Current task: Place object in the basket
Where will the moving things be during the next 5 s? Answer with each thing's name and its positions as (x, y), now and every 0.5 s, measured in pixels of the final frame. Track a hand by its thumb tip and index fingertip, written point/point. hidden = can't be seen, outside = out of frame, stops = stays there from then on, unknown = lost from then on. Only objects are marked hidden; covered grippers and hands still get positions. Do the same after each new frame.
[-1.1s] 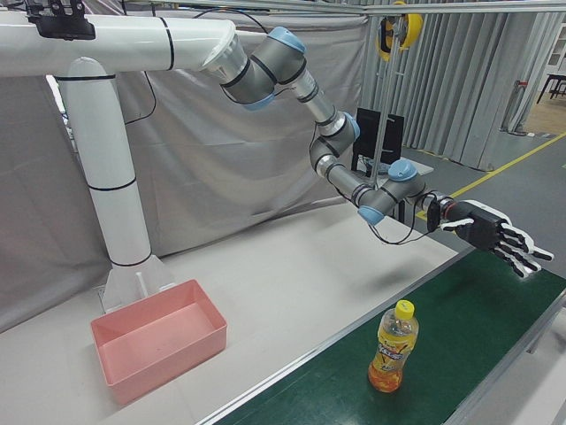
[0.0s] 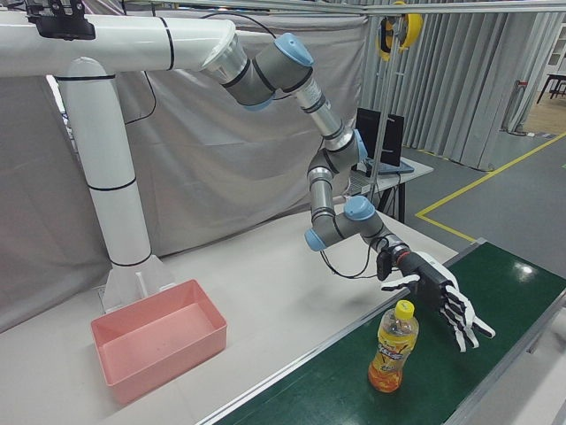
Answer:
iced tea bottle with yellow cap: (393, 348) (393, 348) (392, 348) (392, 349) (391, 345) (387, 336) (306, 327) (238, 322) (213, 329) (188, 335) (170, 340)
five-fingered robot hand: (382, 287)/(494, 335) (375, 297)/(492, 350) (363, 309)/(483, 368) (346, 321)/(469, 390) (370, 345)/(402, 350) (372, 340)/(392, 351) (285, 328)/(303, 351) (212, 316)/(227, 349) (182, 304)/(191, 344) (151, 292)/(155, 339) (127, 283)/(127, 336)

